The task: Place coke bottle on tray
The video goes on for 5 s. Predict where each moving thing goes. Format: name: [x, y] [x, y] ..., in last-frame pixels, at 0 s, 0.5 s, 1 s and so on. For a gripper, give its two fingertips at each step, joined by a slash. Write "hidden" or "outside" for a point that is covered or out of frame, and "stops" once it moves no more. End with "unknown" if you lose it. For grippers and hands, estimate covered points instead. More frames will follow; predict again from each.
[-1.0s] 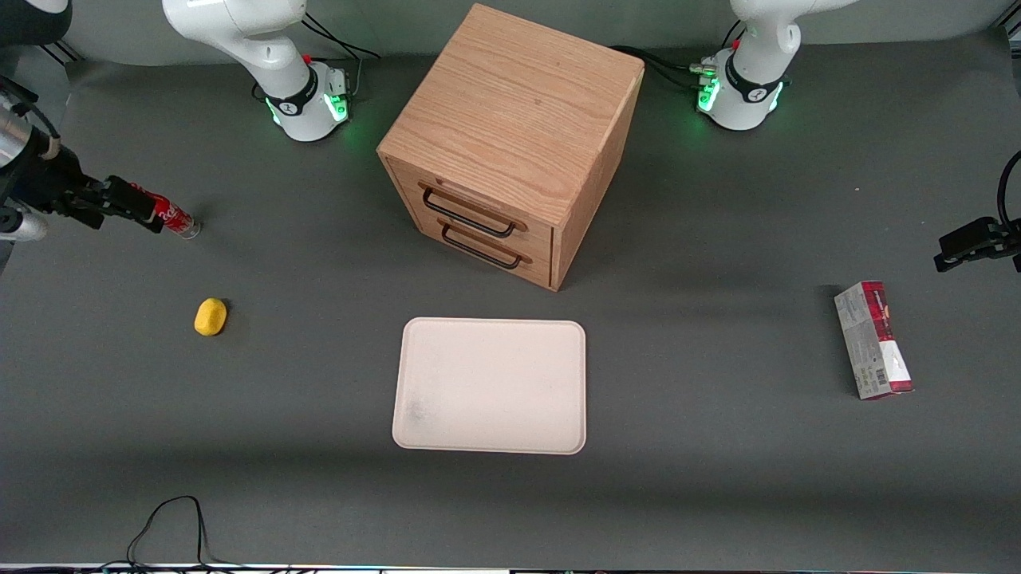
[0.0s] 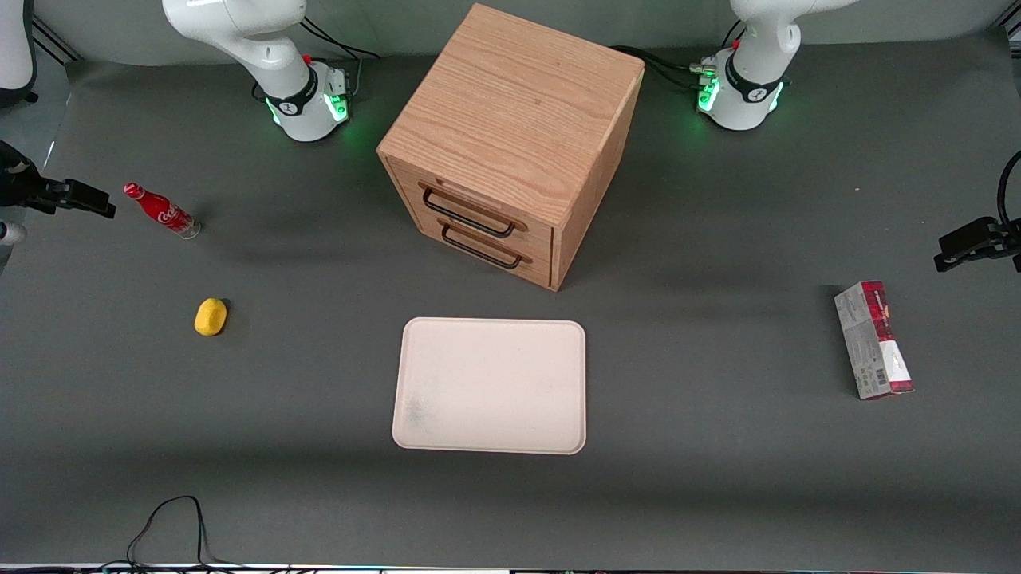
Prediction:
red coke bottle: [164, 210] [164, 210] [164, 210] [164, 211] [165, 212] [167, 213] [169, 215] [154, 212] [138, 208] [137, 212] [166, 229]
left gripper: [113, 214]/[108, 199] [131, 185]/[127, 169] [160, 187]/[155, 171] [161, 193]/[156, 176] [156, 193]/[152, 181] [153, 194]/[150, 184] [153, 196]/[150, 187] [133, 191]/[131, 180] [113, 185]/[112, 173] [110, 186]/[109, 173] [137, 199]/[138, 185]

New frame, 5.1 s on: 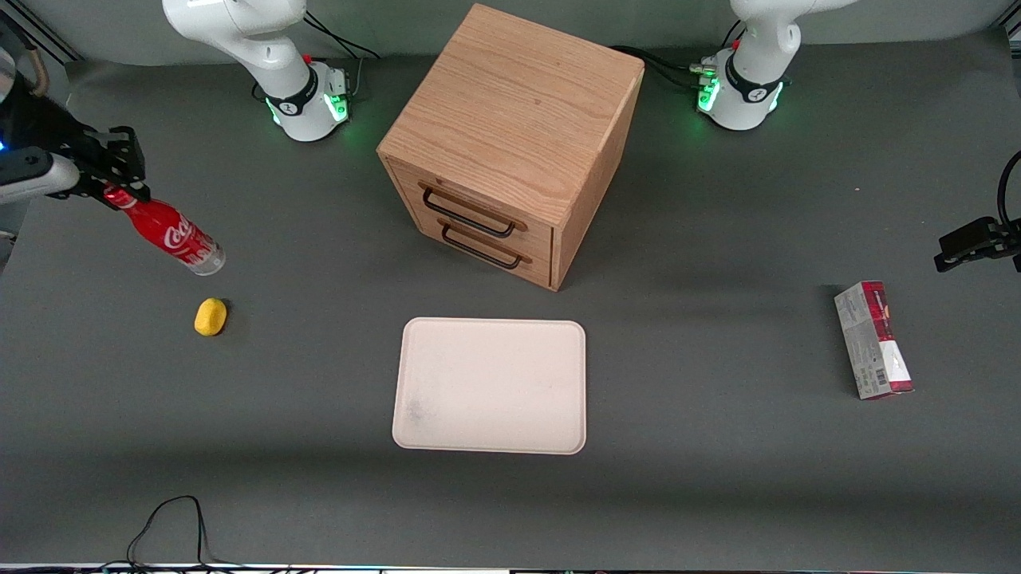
red coke bottle: [169, 231] [251, 288] [330, 336] [392, 380] [416, 407] stops
left gripper: [140, 201]/[142, 187] [225, 265]/[229, 251] [310, 317]/[315, 303] [378, 367]/[385, 352] [407, 399]/[413, 384] [411, 403]/[417, 388] [416, 415]/[423, 393] [418, 422]/[430, 388] [388, 397]/[398, 367] [294, 327]/[296, 307] [215, 271]/[214, 254]

